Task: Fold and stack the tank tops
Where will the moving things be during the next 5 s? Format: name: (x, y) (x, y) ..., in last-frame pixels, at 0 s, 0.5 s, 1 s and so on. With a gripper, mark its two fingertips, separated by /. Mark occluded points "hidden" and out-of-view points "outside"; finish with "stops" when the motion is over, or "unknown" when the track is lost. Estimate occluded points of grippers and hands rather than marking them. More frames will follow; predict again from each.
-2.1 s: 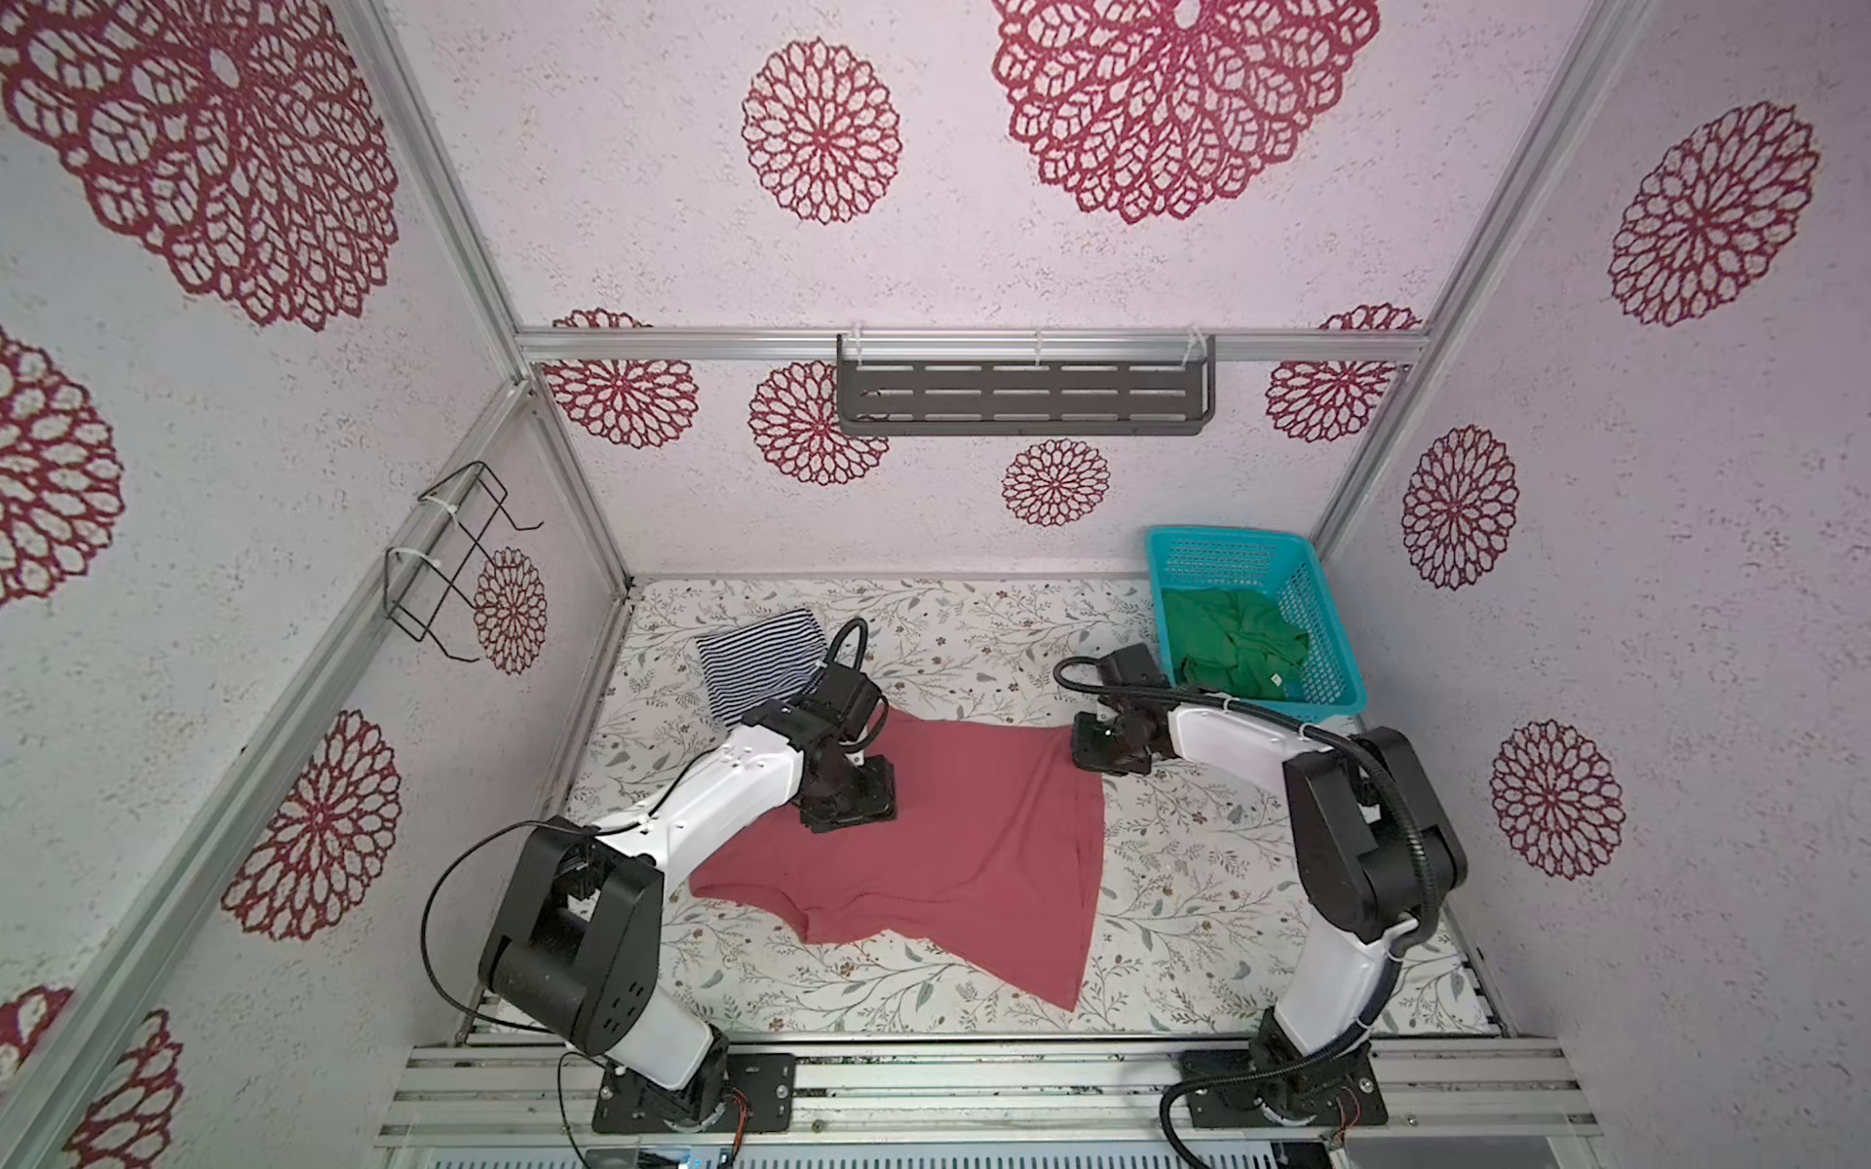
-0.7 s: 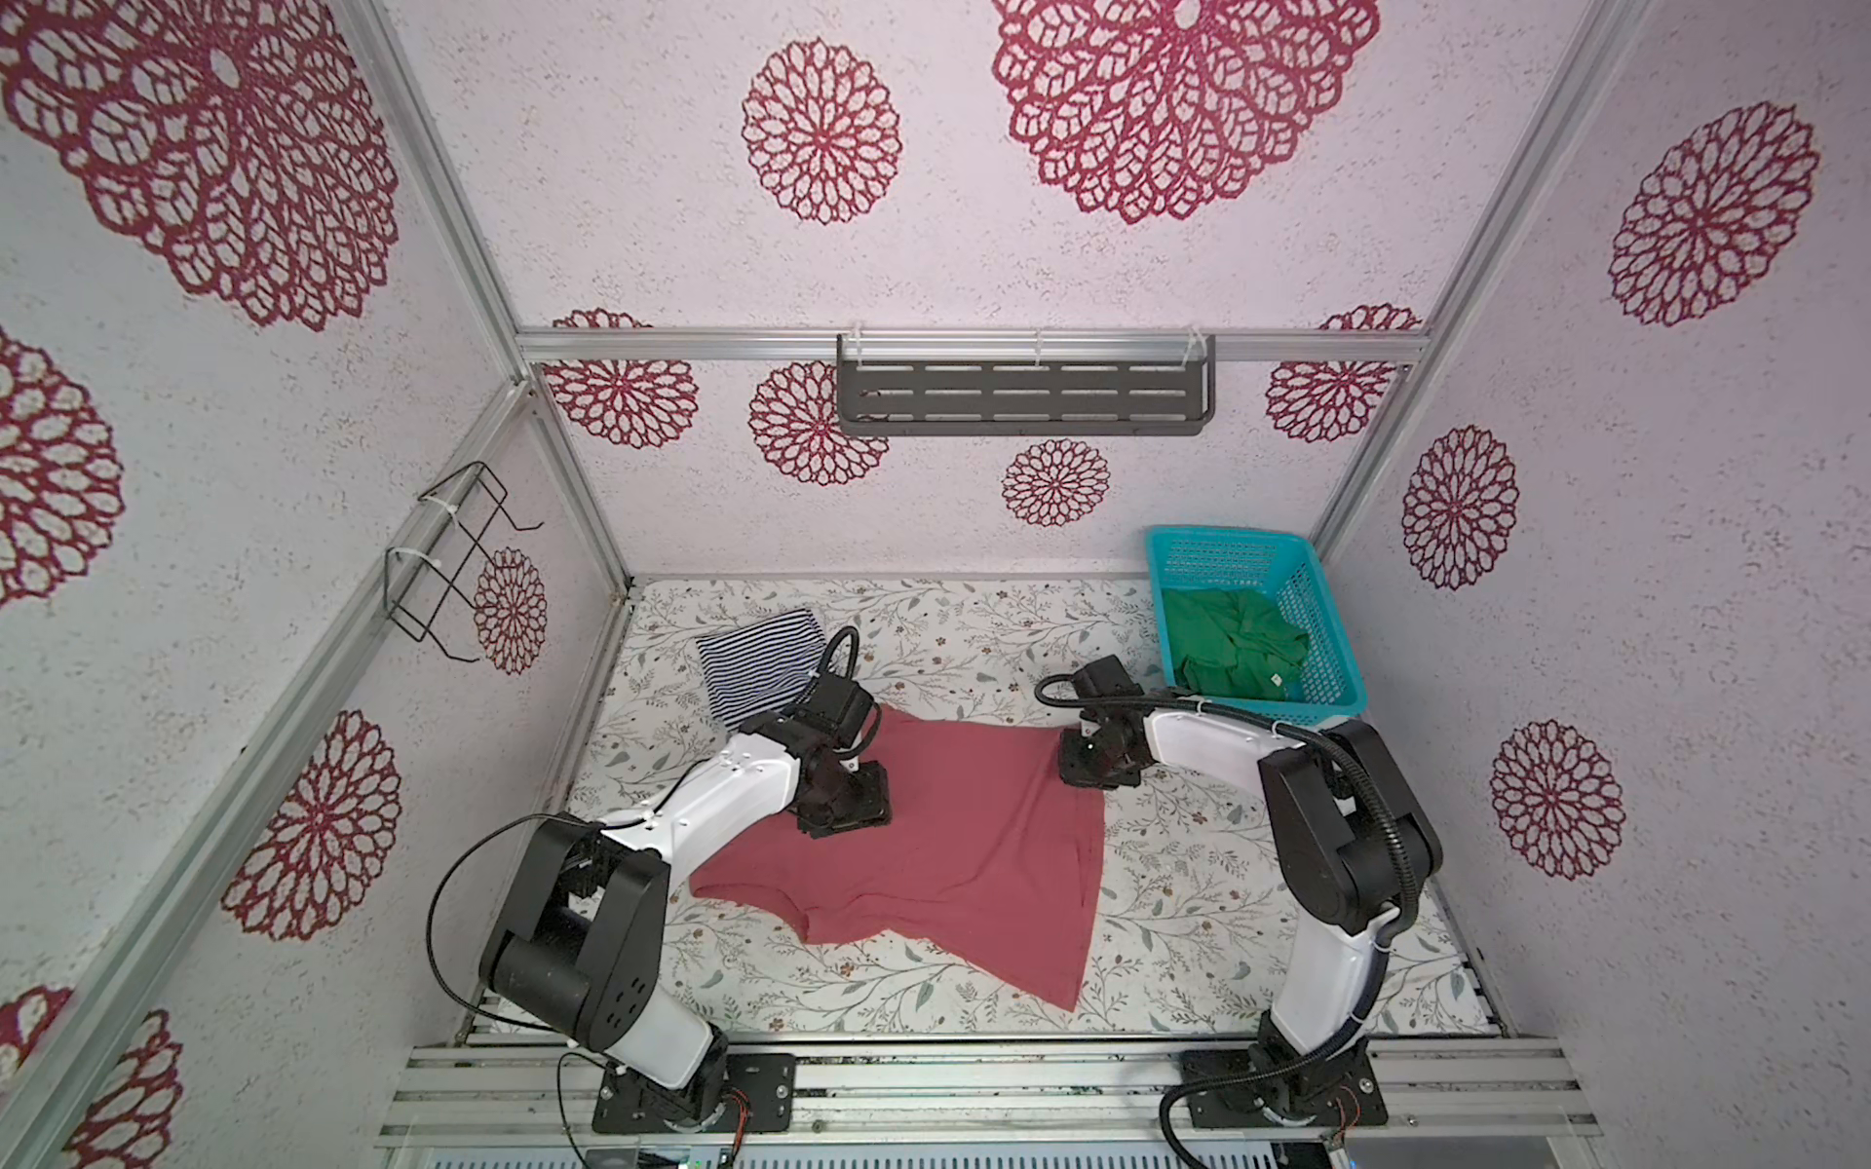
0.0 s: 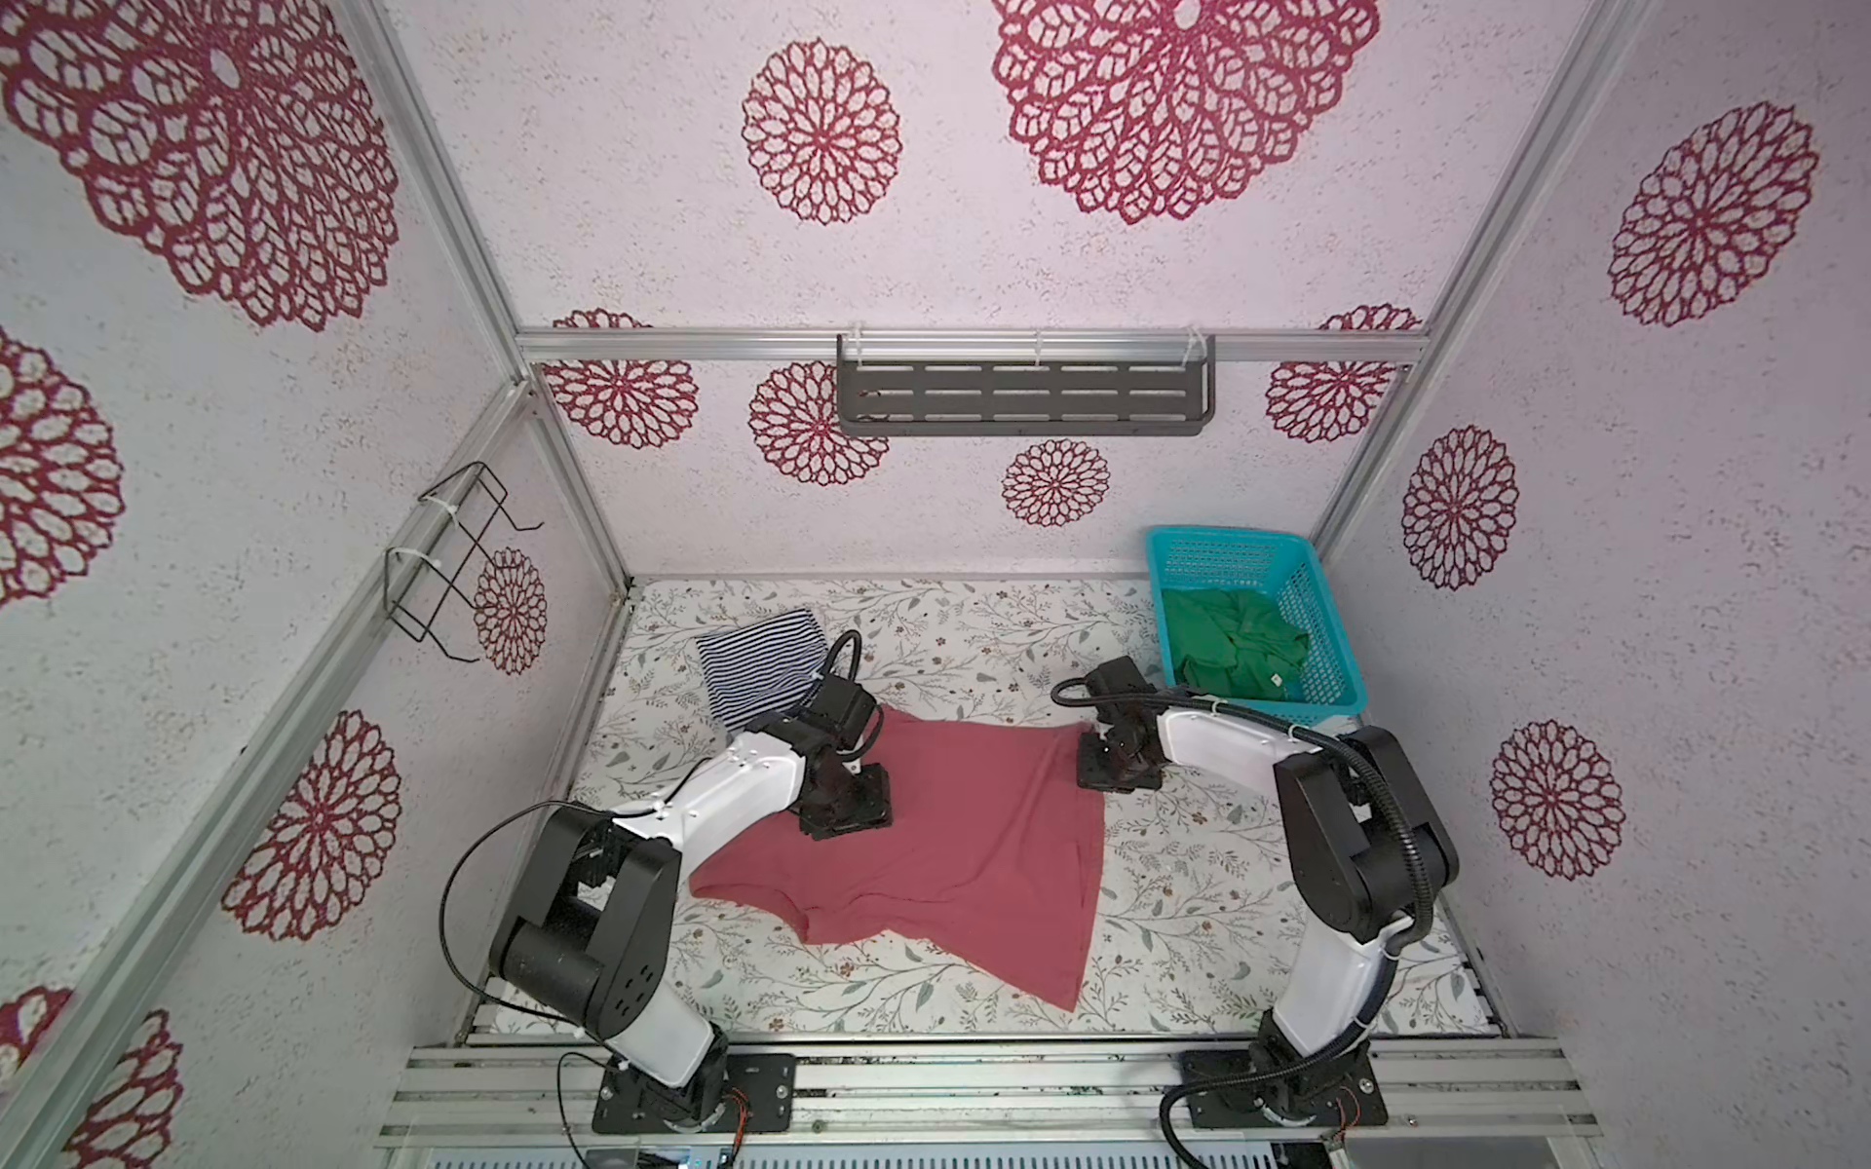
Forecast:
pink tank top: (941, 839) (941, 839) (944, 833) (937, 824) (932, 823) (927, 815) stops
robot's left gripper: (854, 828)/(892, 819) (886, 765)/(919, 758) (864, 745)/(890, 732) (854, 733)/(879, 719) (841, 727)/(865, 711) (801, 710)/(855, 682) (812, 915)/(850, 871) (832, 930)/(855, 885) (836, 923)/(847, 899) (829, 921)/(830, 919) (827, 896)/(829, 894)
robot's right gripper: (1101, 779)/(1103, 779) (1047, 769)/(1057, 769) (1115, 770)/(1122, 772) (1096, 732)/(1111, 734) (1058, 694)/(1067, 695) (1072, 697)/(1096, 700) (1111, 863)/(1139, 864) (1096, 891)/(1128, 894) (1080, 907)/(1110, 911) (1097, 917)/(1099, 918) (1101, 886)/(1103, 886)

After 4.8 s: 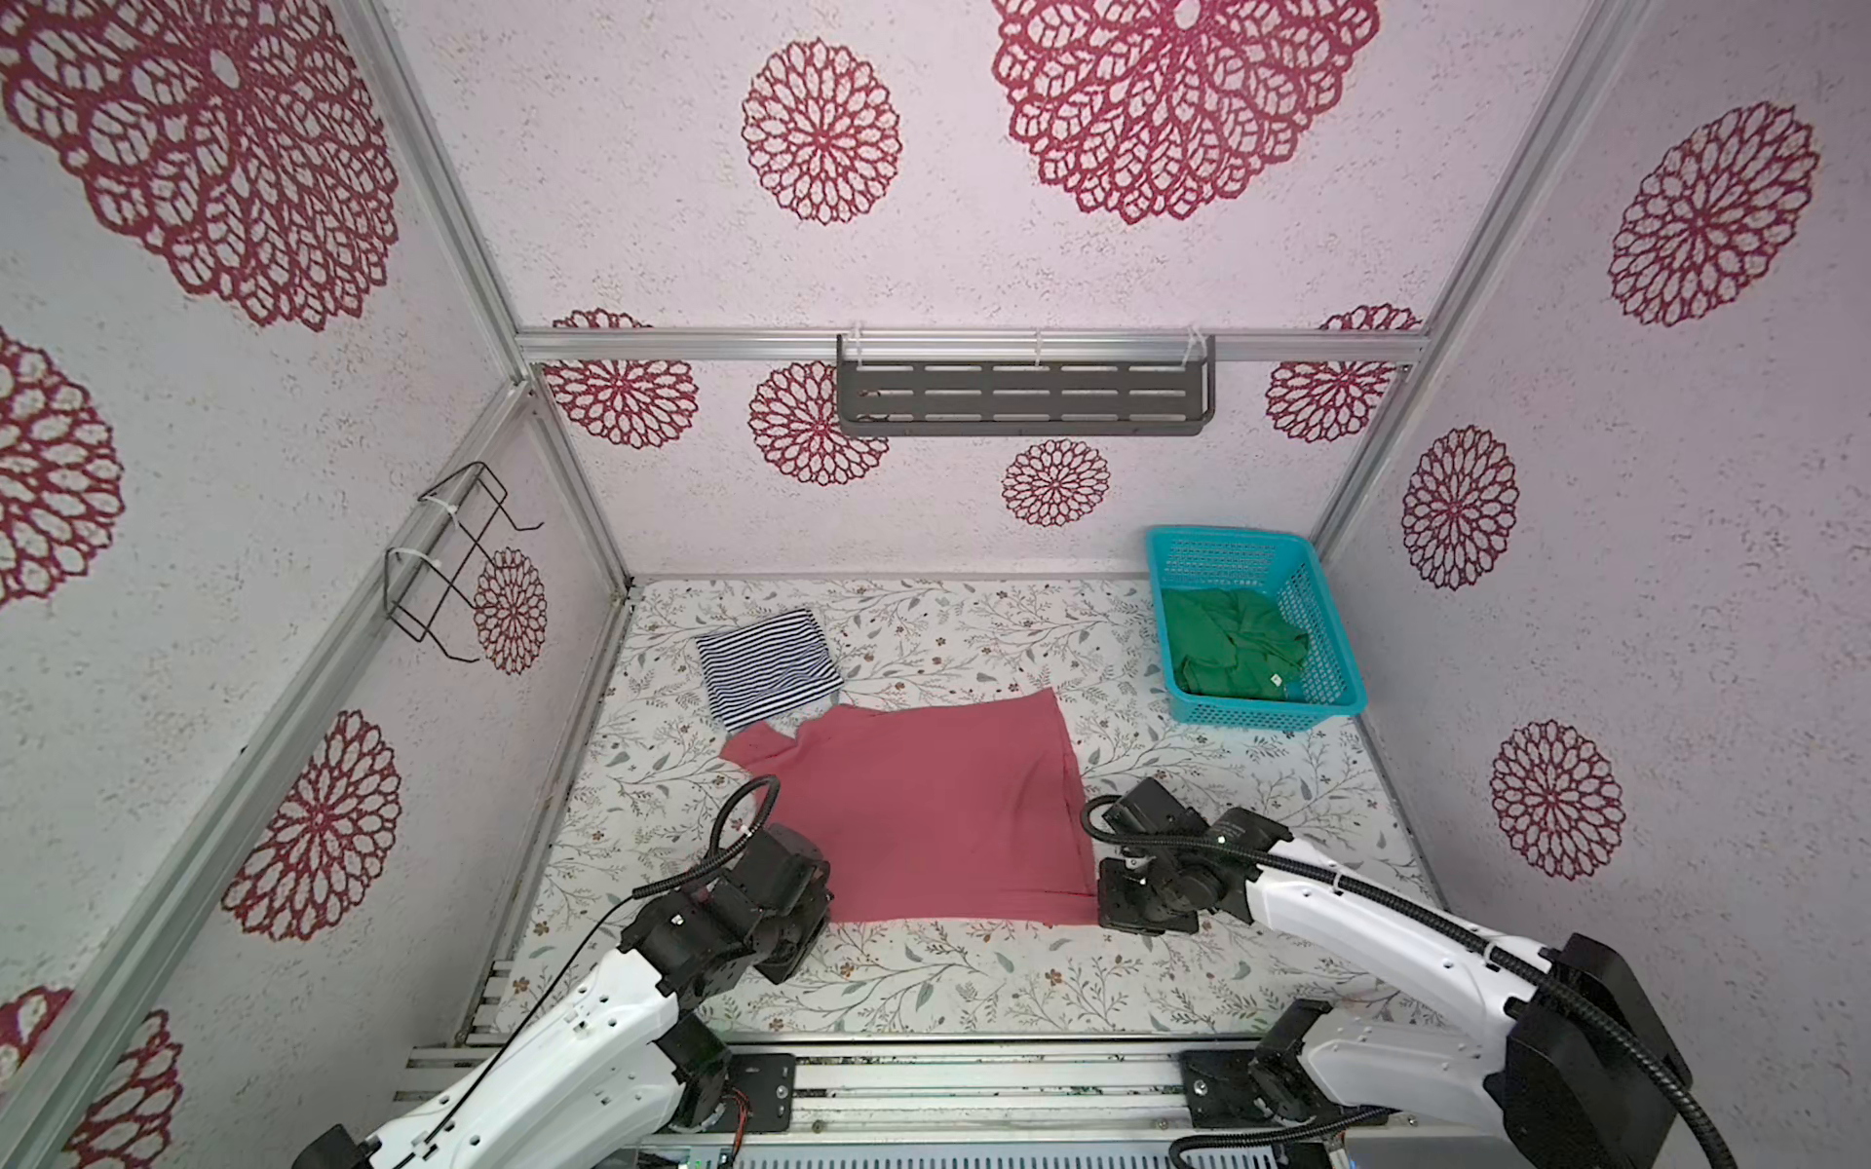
robot's left gripper: (823, 915)/(825, 913) (817, 870)/(819, 869) (824, 827)/(827, 825) (787, 786)/(839, 761) (724, 893)/(772, 858) (731, 902)/(747, 890) (727, 856)/(728, 855) (714, 910)/(746, 885) (722, 875)/(724, 874) (707, 842)/(708, 841) (666, 808)/(710, 789)
robot's right gripper: (1109, 916)/(1111, 917) (1102, 846)/(1104, 846) (1087, 794)/(1089, 794) (1074, 736)/(1094, 736) (1076, 781)/(1099, 782) (1067, 782)/(1090, 784) (1055, 804)/(1076, 805) (1052, 804)/(1073, 806) (1054, 808)/(1073, 809) (1061, 804)/(1079, 805) (1074, 800)/(1096, 801)

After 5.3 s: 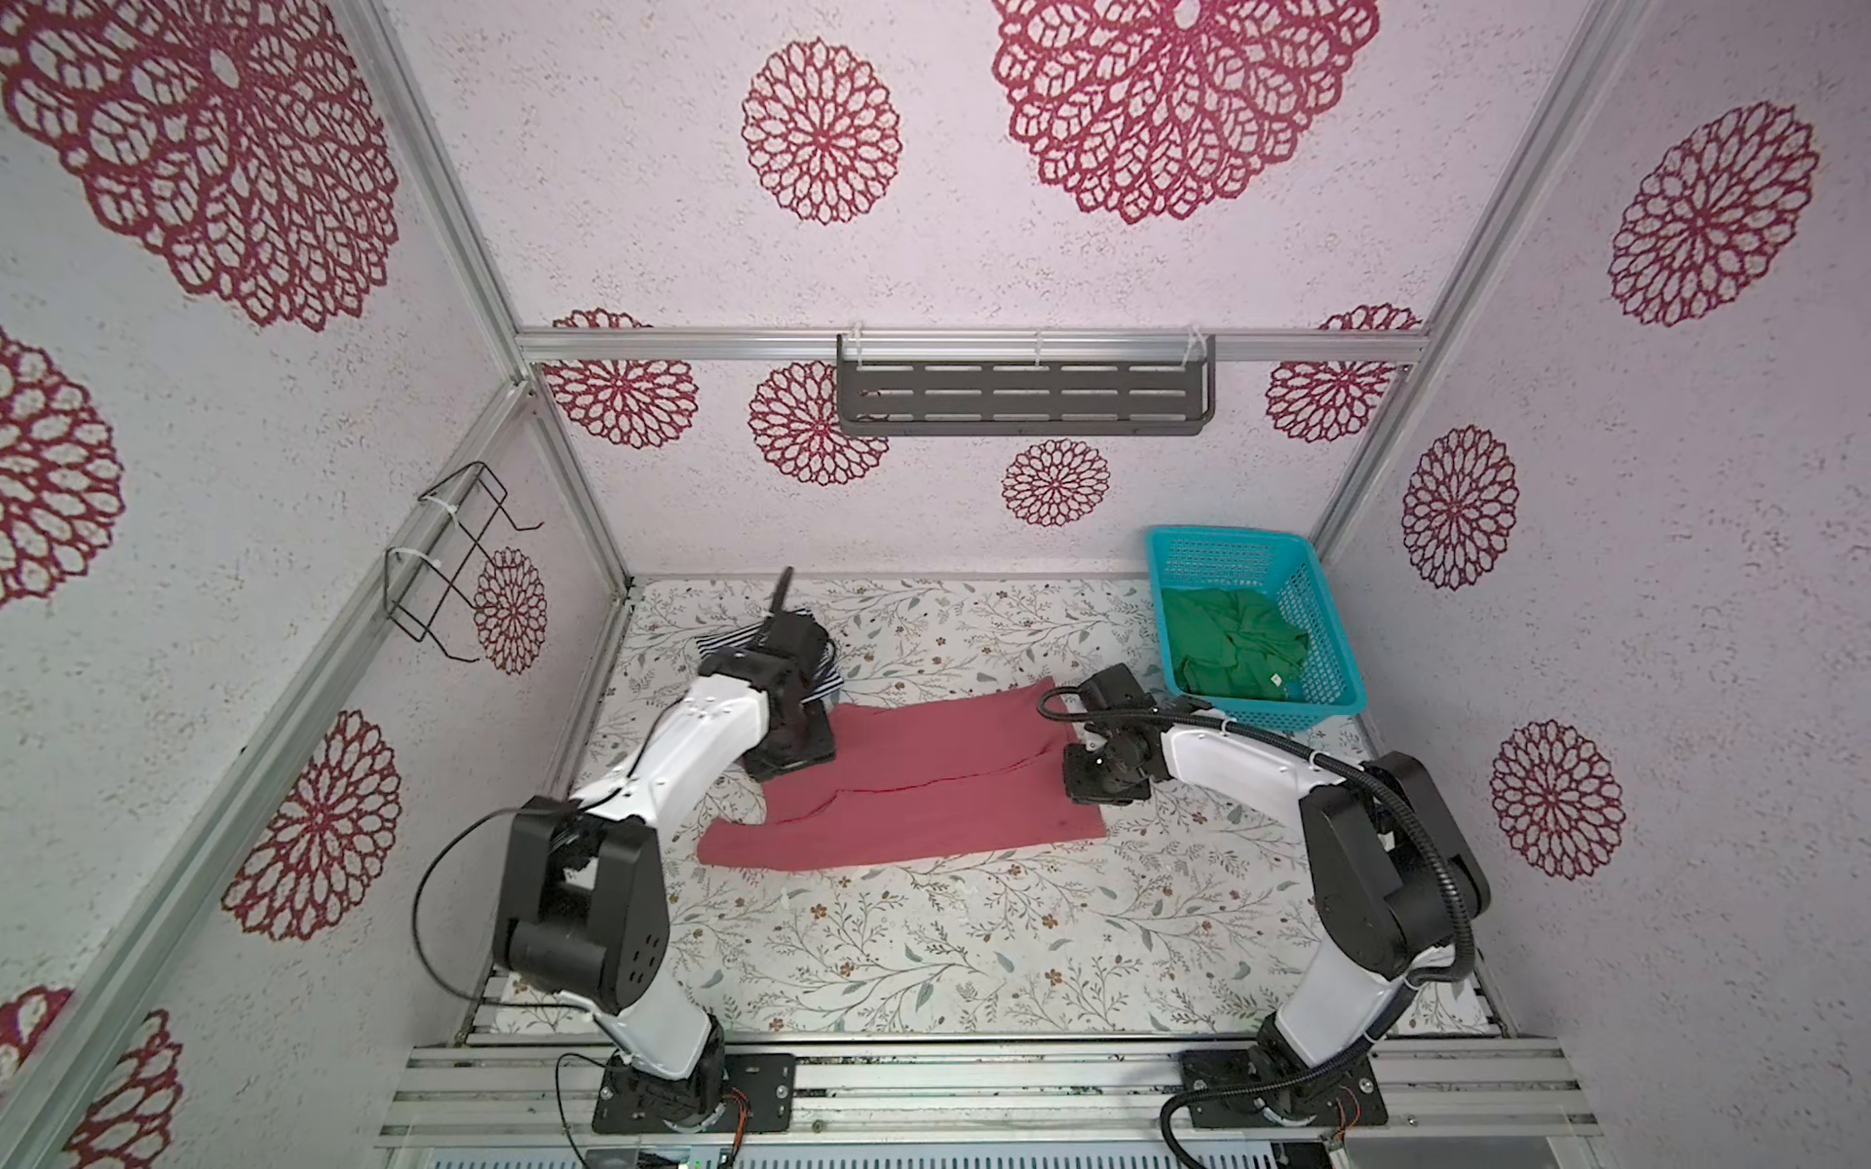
pink tank top: (915, 780) (924, 783) (956, 839) stops
robot's left gripper: (779, 768)/(817, 755) (875, 822)/(906, 811) (872, 831)/(909, 815) (847, 739)/(878, 735) (862, 755)/(888, 754) (877, 756)/(879, 756) (849, 733)/(876, 732) (860, 743)/(880, 743) (871, 747)/(873, 747) (870, 715)/(872, 715) (865, 761)/(867, 761)
robot's right gripper: (1068, 791)/(1088, 792) (1075, 802)/(1089, 804) (1117, 834)/(1142, 837) (1102, 736)/(1126, 735) (1091, 713)/(1114, 711) (1080, 730)/(1097, 727) (1089, 722)/(1091, 722) (1089, 721)/(1090, 720) (1088, 720)/(1090, 720) (1090, 718)/(1092, 717) (1102, 741)/(1104, 740)

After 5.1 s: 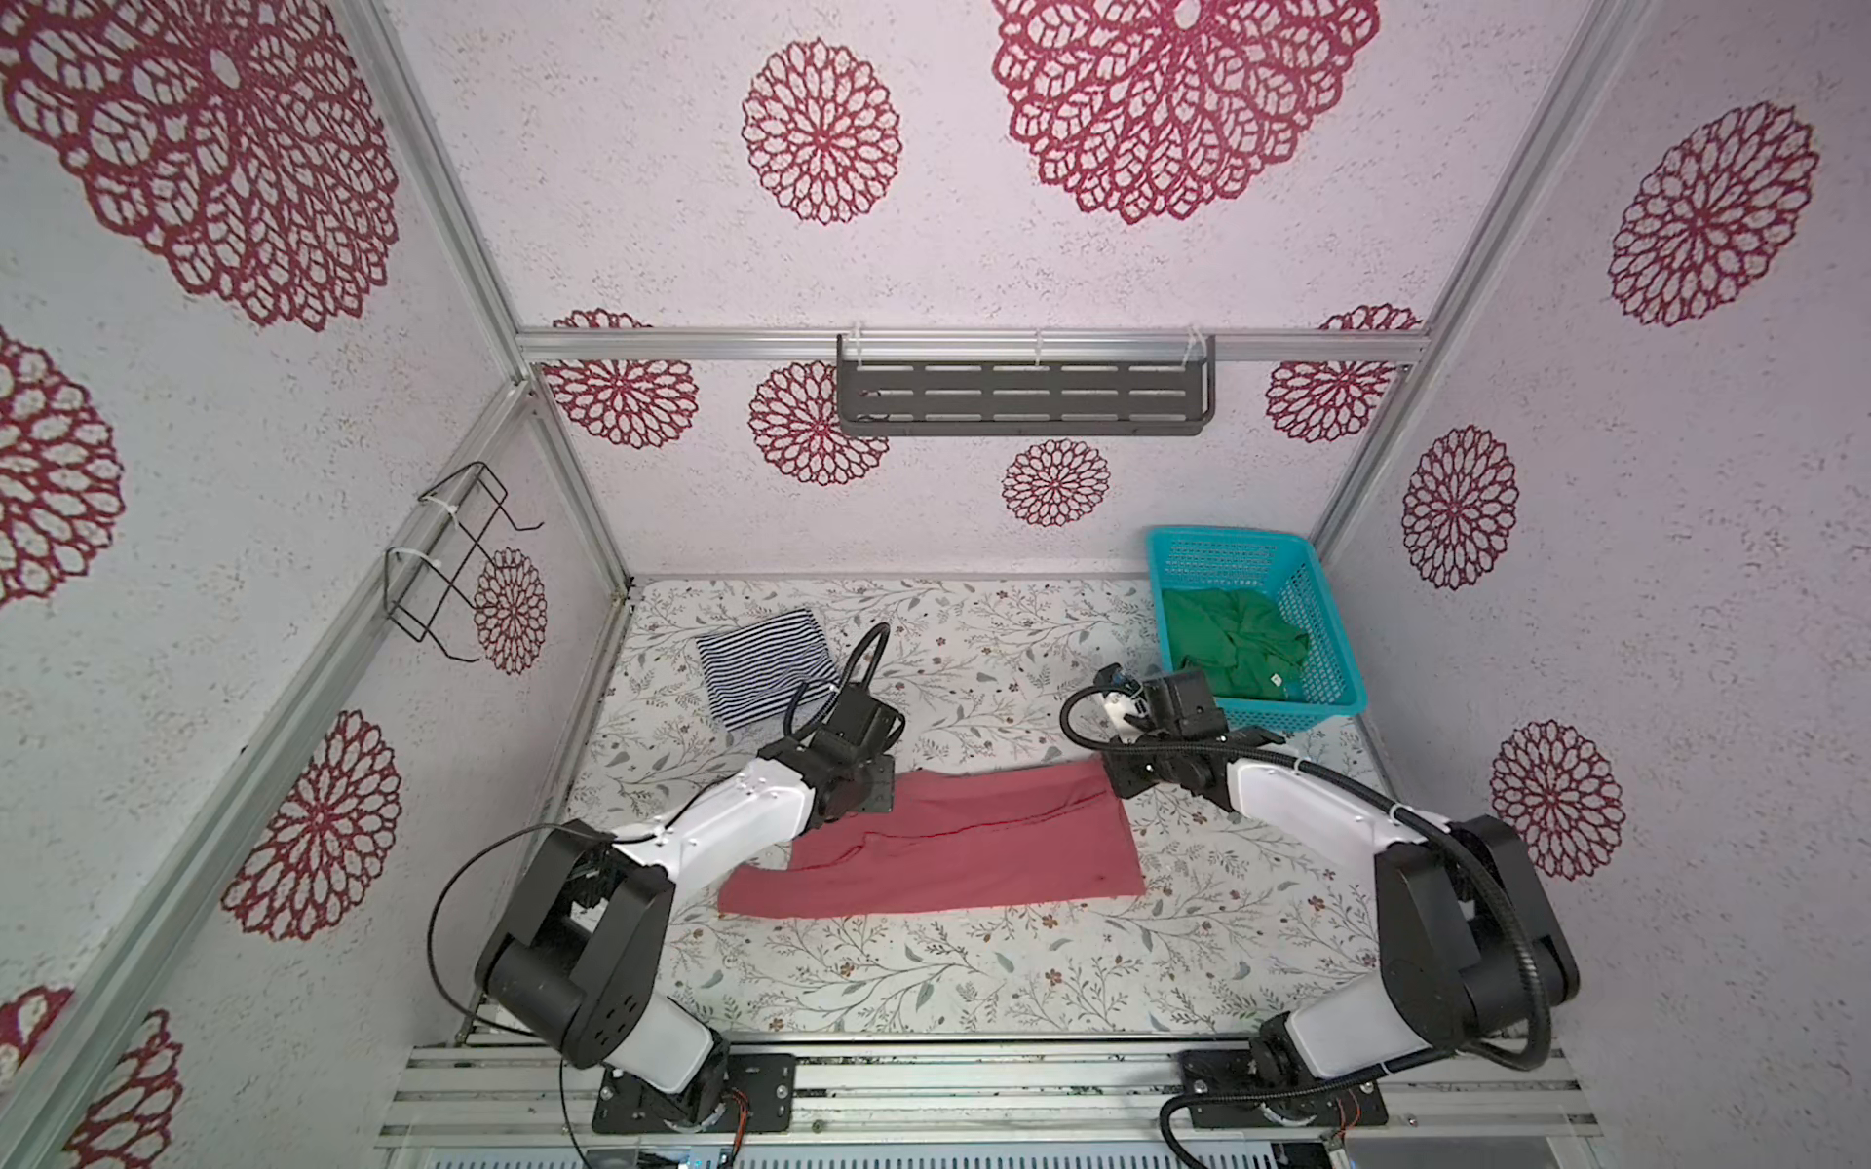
robot's left gripper: (863, 781)/(863, 781) (813, 838)/(855, 827) (855, 818)/(881, 810) (867, 842)/(869, 842) (814, 865)/(850, 847) (742, 791)/(783, 771) (764, 789)/(766, 788) (728, 884)/(738, 877) (702, 823)/(741, 793) (770, 793)/(800, 778) (760, 856)/(776, 845)
robot's right gripper: (1108, 757)/(1109, 756) (1110, 803)/(1130, 795) (1098, 767)/(1108, 768) (1097, 819)/(1104, 820) stops

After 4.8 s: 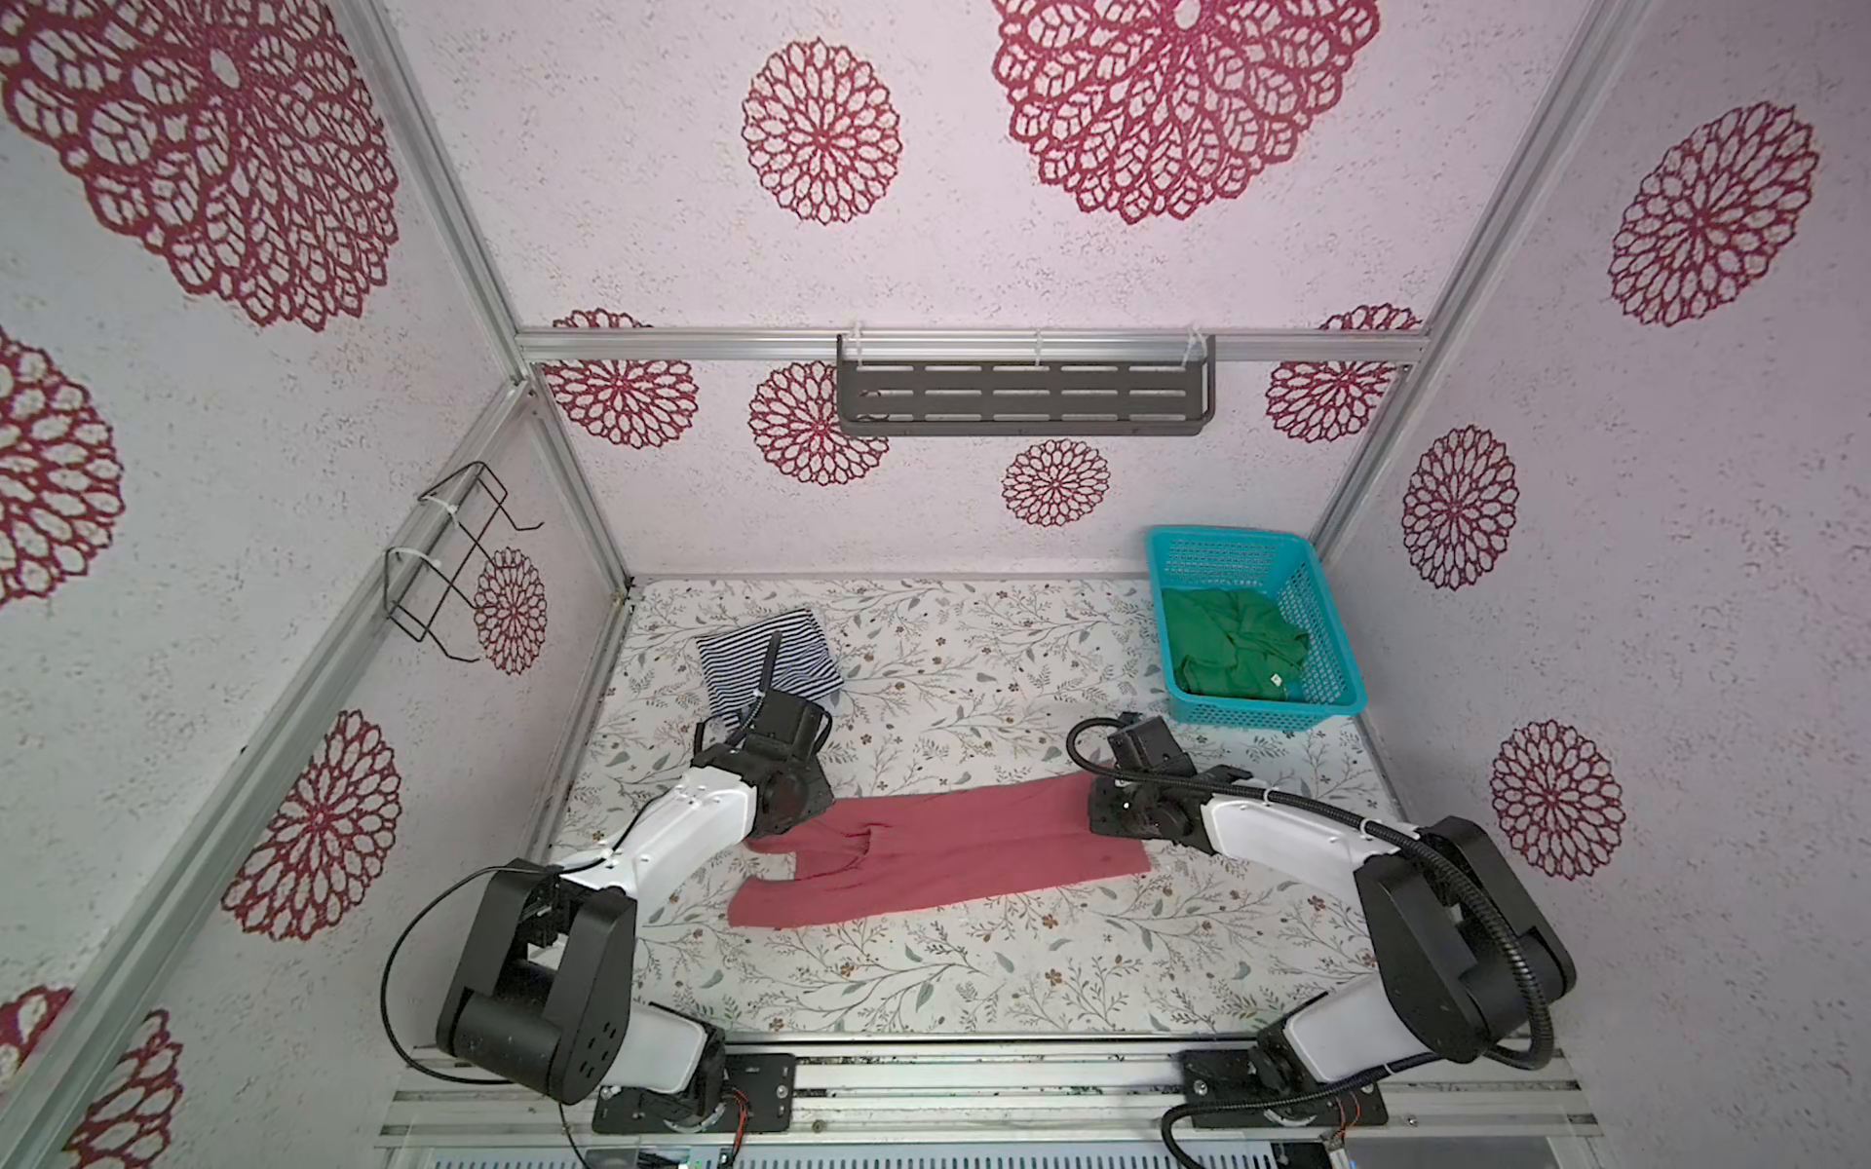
pink tank top: (941, 848) (941, 848) (941, 848) (938, 853) (909, 866) (901, 868) (937, 839) (981, 803) (999, 787) (991, 788) (976, 784)
robot's left gripper: (790, 807)/(807, 798) (753, 816)/(783, 798) (875, 806)/(892, 800) (882, 861)/(893, 857) (815, 871)/(866, 846) (780, 899)/(808, 880) (826, 802)/(847, 790) (950, 683)/(981, 682) (910, 658)/(948, 660) (926, 669)/(957, 664) (907, 668)/(956, 660)
robot's right gripper: (1095, 810)/(1110, 812) (1103, 810)/(1117, 811) (1101, 805)/(1114, 807) (1105, 811)/(1117, 812) (1063, 791)/(1073, 789) (1052, 789)/(1059, 787) (1074, 813)/(1076, 813) (1084, 870)/(1106, 868) (1056, 836)/(1063, 835) (1042, 863)/(1048, 863) (1006, 857)/(1028, 860)

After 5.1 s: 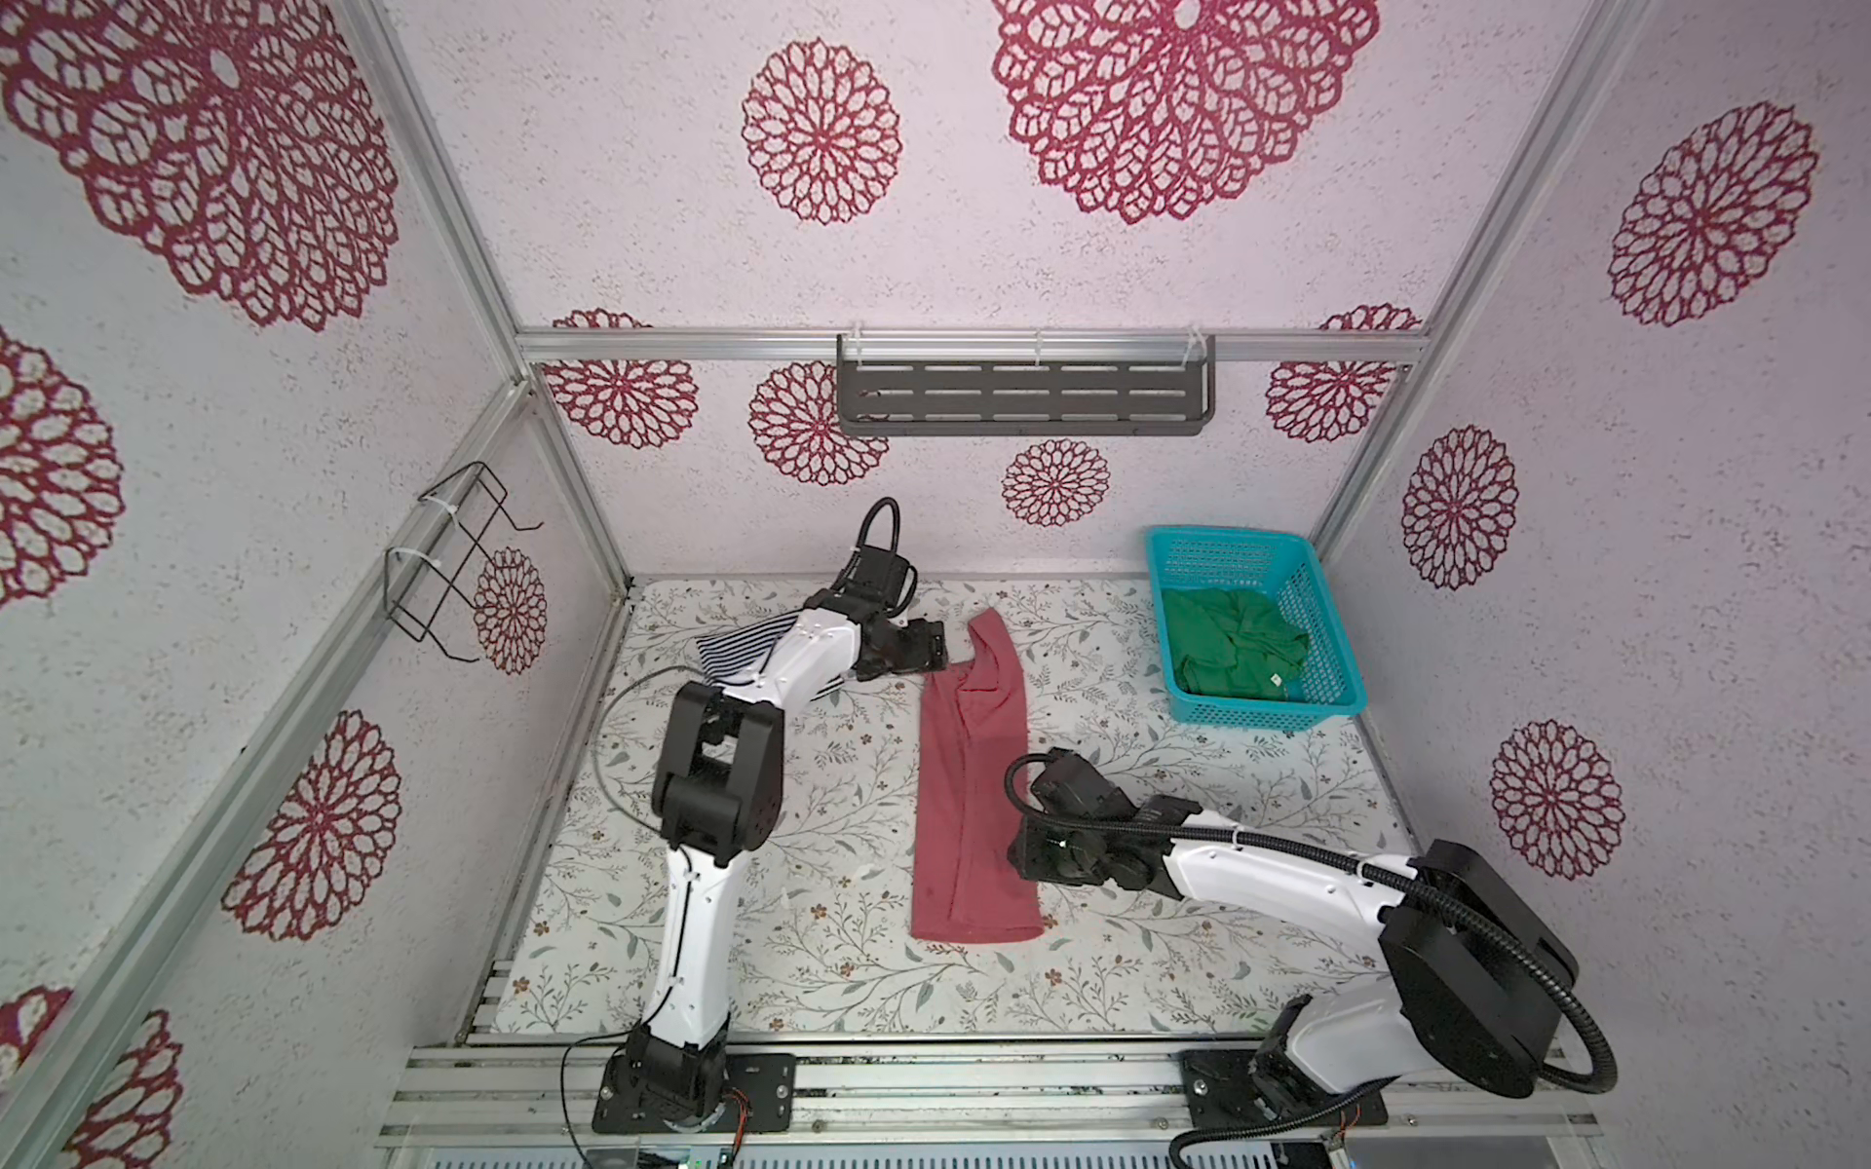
pink tank top: (973, 783) (973, 783) (973, 783) (973, 783) (972, 786) (967, 792) (965, 763) (959, 745) stops
robot's left gripper: (895, 665)/(947, 657) (862, 802)/(911, 787) (886, 933)/(923, 909) (910, 929)/(926, 914) (921, 939)/(922, 938) (903, 932)/(904, 931) (900, 831)/(902, 830) (903, 761)/(905, 760) (891, 711)/(915, 697) (911, 741)/(935, 730) (922, 814)/(942, 803)
robot's right gripper: (1008, 857)/(1029, 860) (1041, 920)/(1067, 923) (1030, 912)/(1056, 919) (1025, 921)/(1048, 928) (1044, 939)/(1046, 940) (1046, 922)/(1048, 922) (1030, 833)/(1031, 833) (1018, 777)/(1020, 777) (998, 720)/(1030, 718) (1001, 722)/(1015, 722) (982, 800)/(993, 800)

